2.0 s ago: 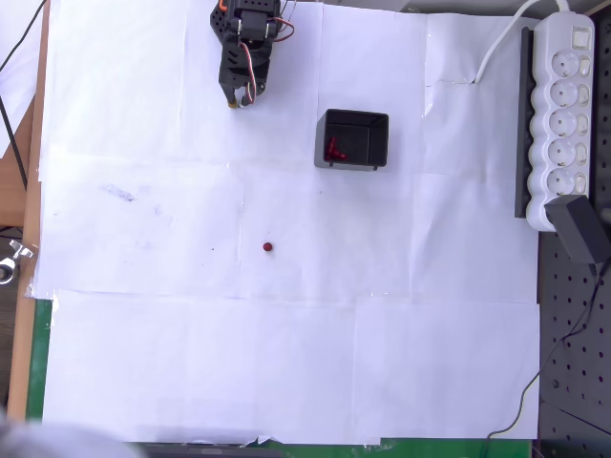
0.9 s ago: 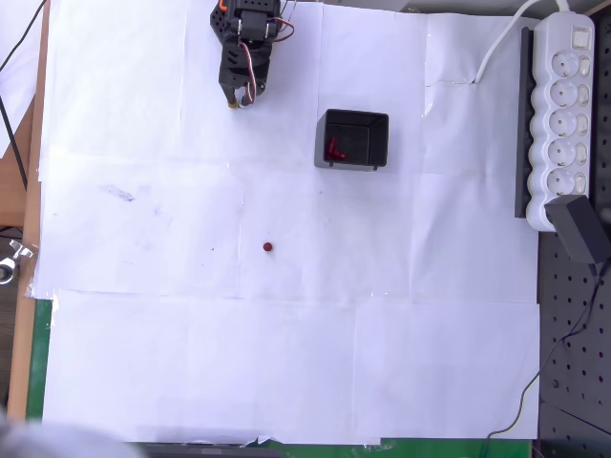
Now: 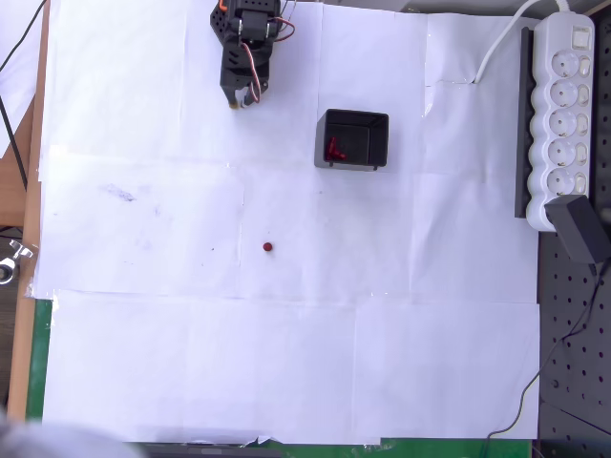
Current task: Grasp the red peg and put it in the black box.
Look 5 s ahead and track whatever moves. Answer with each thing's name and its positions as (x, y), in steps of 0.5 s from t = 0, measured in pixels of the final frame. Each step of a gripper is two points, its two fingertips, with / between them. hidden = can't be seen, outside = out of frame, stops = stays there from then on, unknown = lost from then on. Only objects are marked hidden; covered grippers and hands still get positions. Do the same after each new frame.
black robot gripper: (235, 107)/(243, 106) (225, 140)/(233, 140) (212, 193)/(220, 193) (222, 213)/(231, 212) (239, 223)/(248, 222) (251, 220)/(272, 219) (255, 224)/(297, 218) (254, 232)/(299, 225) (253, 240)/(298, 234) (253, 250)/(299, 242) (254, 252)/(299, 244)

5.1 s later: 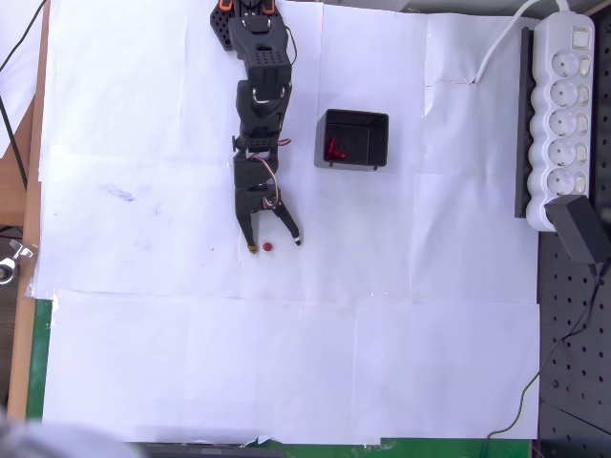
red peg: (267, 247) (267, 247) (263, 248) (260, 248) (251, 243) (264, 216) (304, 161) (341, 135) (347, 142) (332, 148) (331, 148)
black robot gripper: (254, 252)/(299, 244) (254, 251)/(295, 245) (253, 251)/(281, 247) (253, 251)/(266, 249) (243, 245)/(258, 244) (257, 216)/(272, 216) (297, 161)/(312, 158) (331, 135)/(348, 133) (350, 143)/(379, 135) (344, 147)/(383, 136) (312, 140)/(332, 136)

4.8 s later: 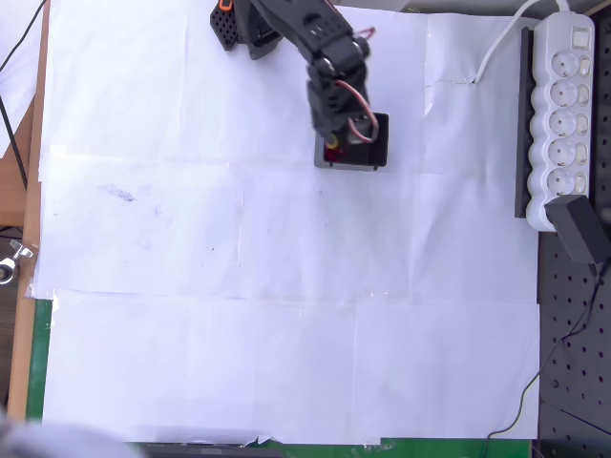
black robot gripper: (332, 145)/(356, 140) (281, 132)/(296, 130) (247, 120)/(255, 119) (238, 112)/(246, 111) (236, 108)/(245, 107) stops

